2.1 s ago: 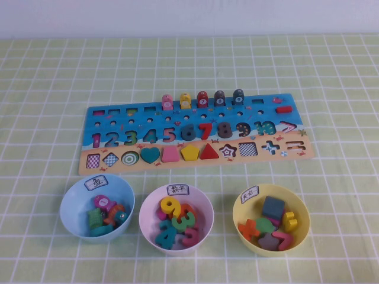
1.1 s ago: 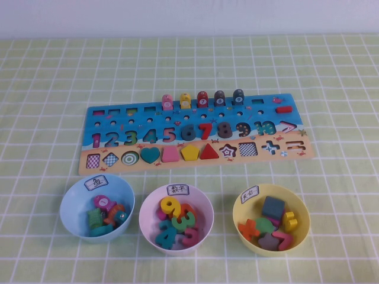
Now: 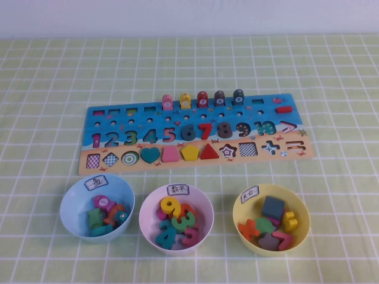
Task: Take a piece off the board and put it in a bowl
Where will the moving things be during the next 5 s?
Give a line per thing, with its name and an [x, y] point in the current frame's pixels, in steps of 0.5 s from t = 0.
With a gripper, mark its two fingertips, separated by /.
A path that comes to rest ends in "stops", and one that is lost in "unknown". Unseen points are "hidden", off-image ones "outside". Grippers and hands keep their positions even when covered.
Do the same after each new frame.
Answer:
robot's right gripper: outside outside [372, 125]/[372, 125] [295, 86]/[295, 86] [250, 81]/[268, 74] [238, 78]/[255, 72] [231, 84]/[248, 79] [230, 91]/[247, 87] [232, 90]/[248, 85] [232, 92]/[247, 87] [234, 98]/[244, 95]

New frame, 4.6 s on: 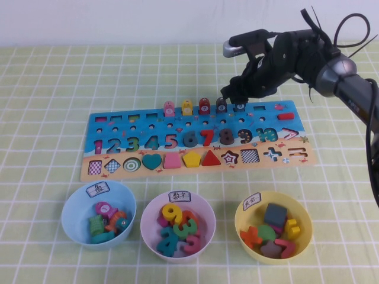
dark blue fish piece numbered 9: [239, 104] [239, 104] [240, 83] [224, 52] hidden hidden hidden hidden [101, 206] stops
robot's right gripper: [232, 92]/[247, 88] [234, 98]/[244, 95] [236, 85]/[246, 81] [223, 53]/[232, 49] [143, 95]/[152, 87] [108, 177]/[113, 166] [100, 202]/[101, 191] [94, 210]/[95, 193] [93, 178]/[94, 176] [128, 92]/[129, 92] [213, 112]/[213, 112]

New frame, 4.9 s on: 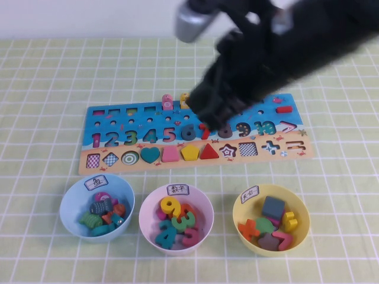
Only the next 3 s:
robot's right gripper: [194, 107]/[194, 106] [305, 181]/[305, 181] [337, 201]/[337, 201] outside outside outside outside

